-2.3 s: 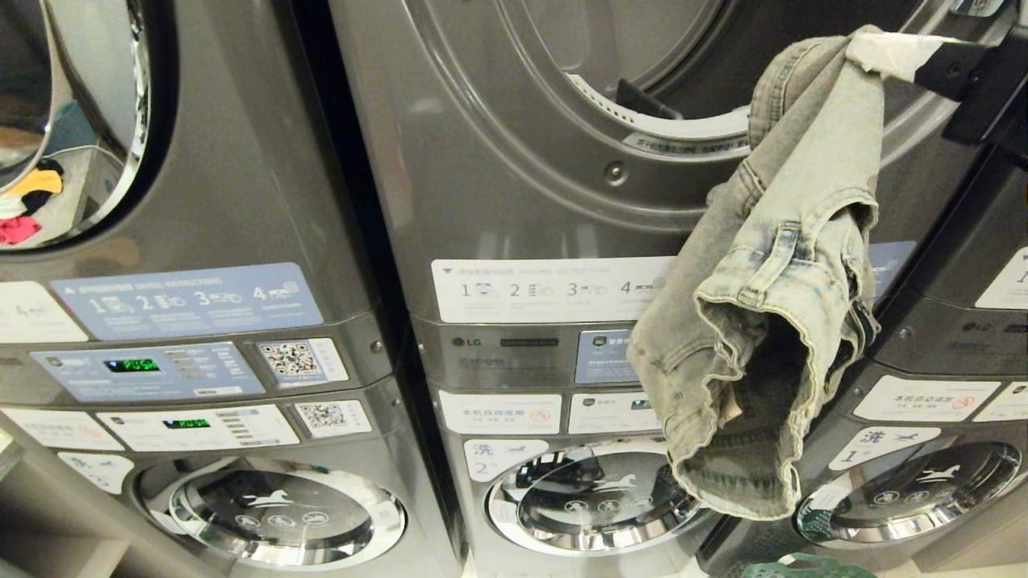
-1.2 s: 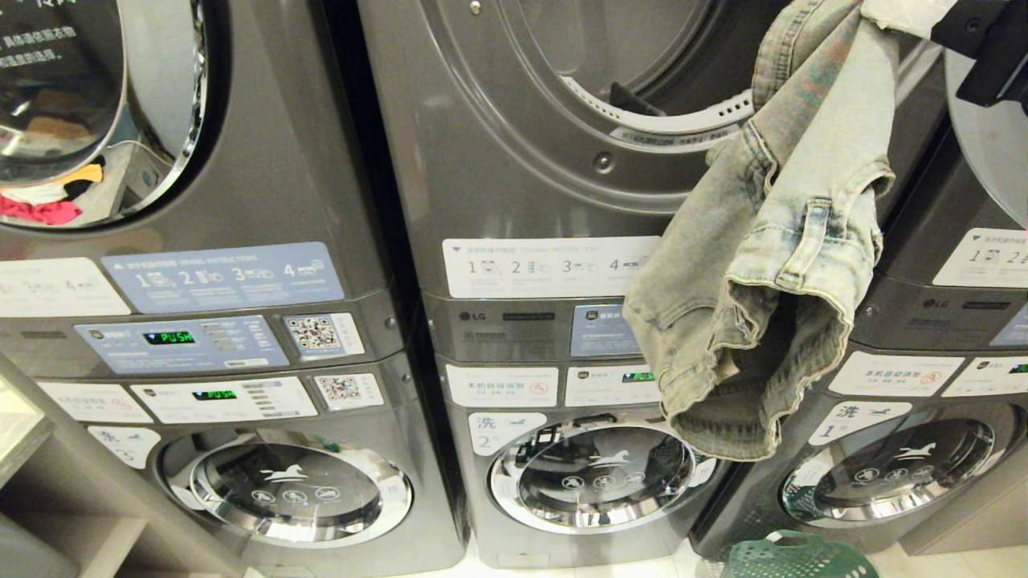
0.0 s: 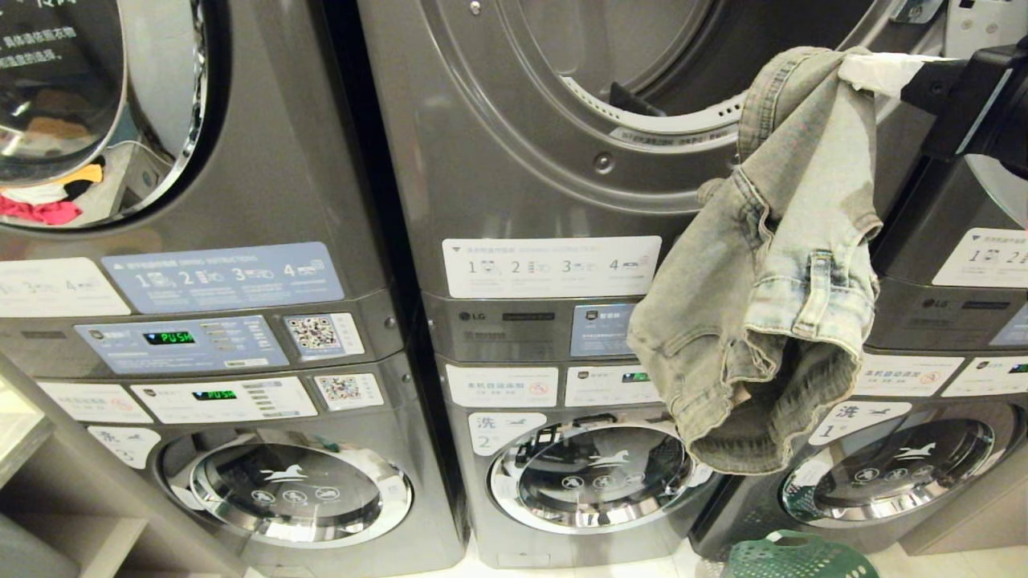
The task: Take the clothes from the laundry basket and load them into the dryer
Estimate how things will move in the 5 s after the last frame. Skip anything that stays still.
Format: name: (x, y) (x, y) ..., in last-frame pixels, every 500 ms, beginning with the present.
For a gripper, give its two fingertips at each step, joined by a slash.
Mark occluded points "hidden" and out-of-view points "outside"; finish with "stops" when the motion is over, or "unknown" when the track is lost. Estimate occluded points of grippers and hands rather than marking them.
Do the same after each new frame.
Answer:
grey denim shorts: (766, 273) (756, 278) (747, 282) (750, 289) (804, 303) (820, 304) (830, 303) (835, 304) (855, 259) (877, 209) (883, 195)
robot's right gripper: (848, 30)/(851, 30) (850, 20)/(852, 20) (841, 7)/(843, 7) (836, 48)/(838, 48) (872, 18)/(874, 19) (877, 8)/(879, 8) outside outside outside outside outside

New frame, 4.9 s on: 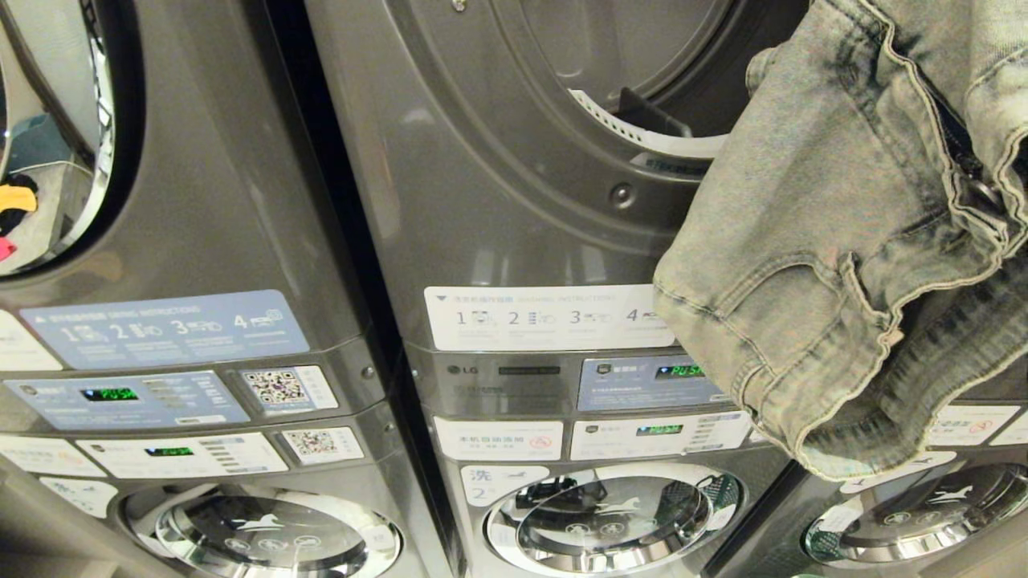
grey denim shorts: (883, 196) (880, 193) (893, 170) (907, 146) (899, 104) (853, 158) (835, 191) (824, 219) stops
robot's right gripper: outside outside outside outside outside outside outside outside outside (914, 284)/(982, 205) (905, 341)/(975, 246)

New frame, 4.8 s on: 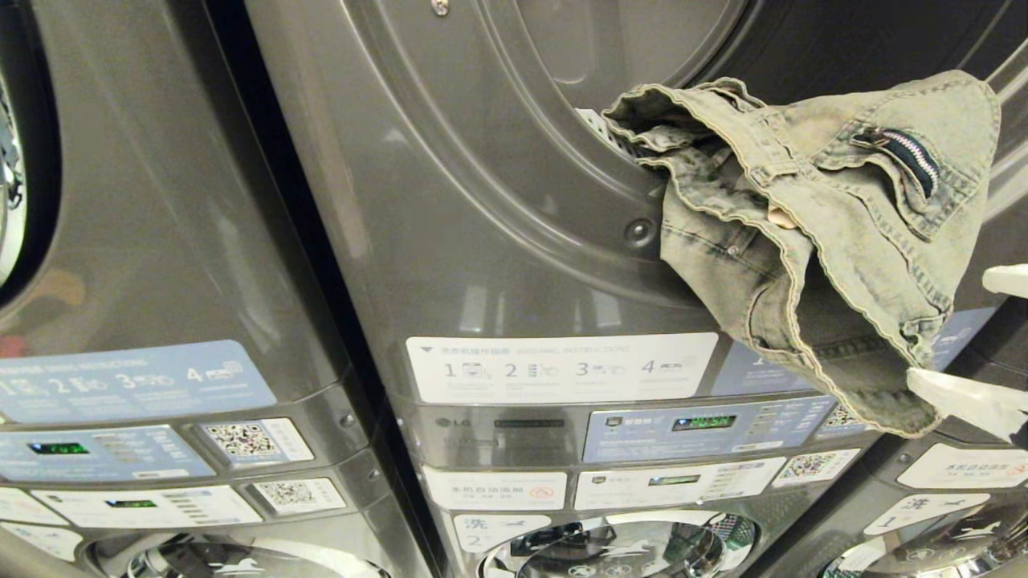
grey denim shorts: (822, 225) (822, 225) (822, 220) (793, 154) (763, 88) (733, 88) (722, 80) (713, 81) (707, 104) (704, 125) (704, 125)
robot's right gripper: (917, 338)/(984, 241) (874, 320)/(952, 241) (886, 287)/(896, 276) (875, 42)/(884, 36) outside outside outside outside outside outside outside

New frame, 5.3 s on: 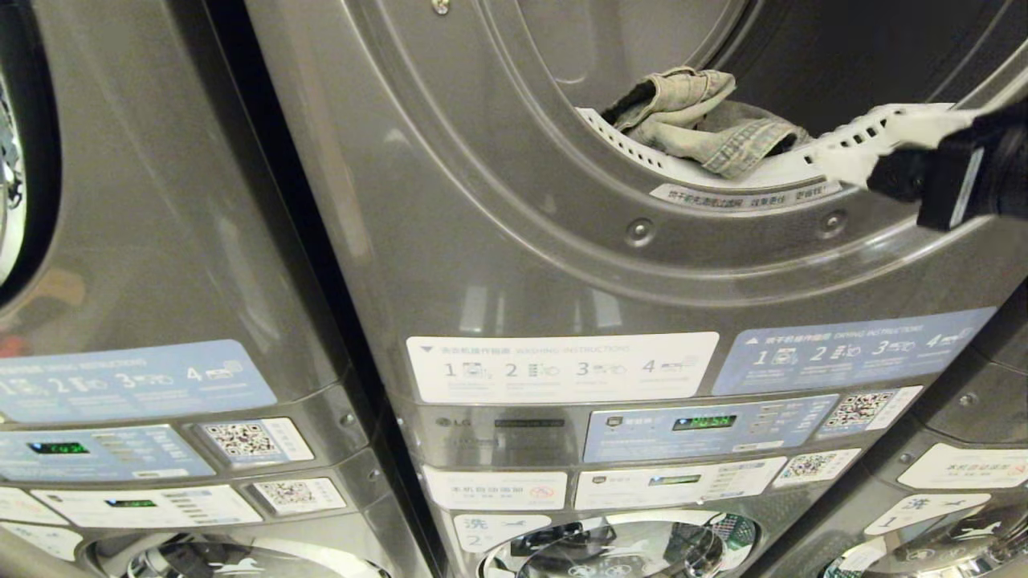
grey denim shorts: (704, 125) (704, 125) (704, 125) (704, 125) (704, 125) (704, 125) (691, 117) (669, 102) (650, 87) stops
robot's right gripper: (817, 124)/(884, 98) (913, 428)/(916, 426) outside outside stops

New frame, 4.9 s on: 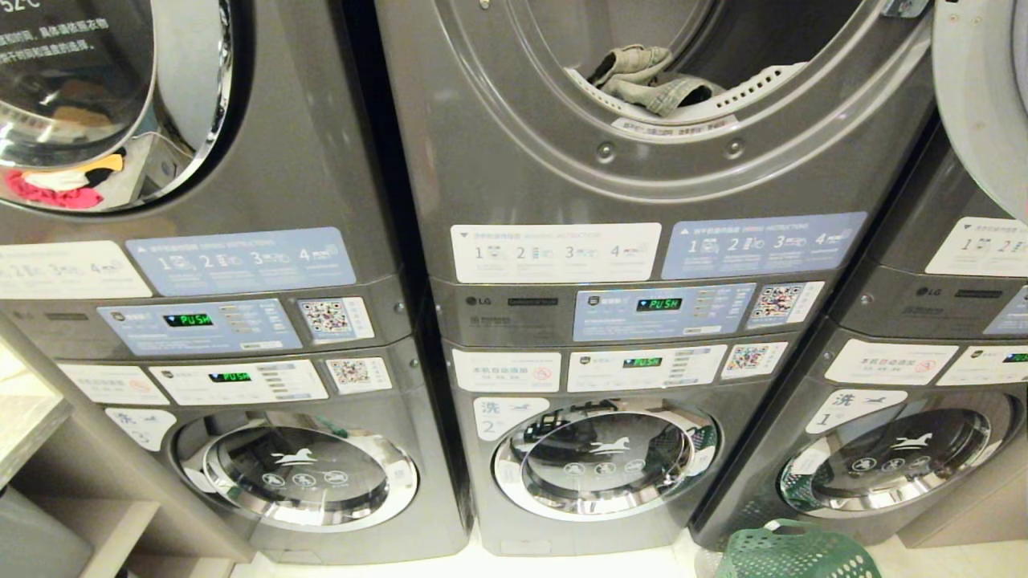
grey denim shorts: (652, 83) (652, 83) (652, 83) (639, 83) (595, 84) (523, 85) (455, 85) (416, 86) (398, 87) stops

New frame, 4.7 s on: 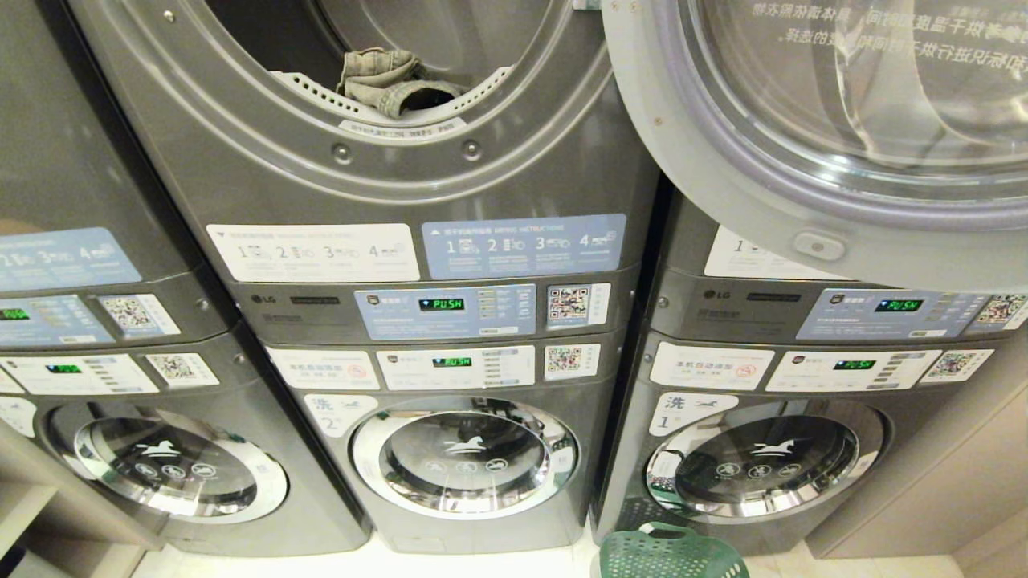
grey denim shorts: (398, 87) (398, 87) (398, 87) (398, 87) (398, 84) (413, 77) stops

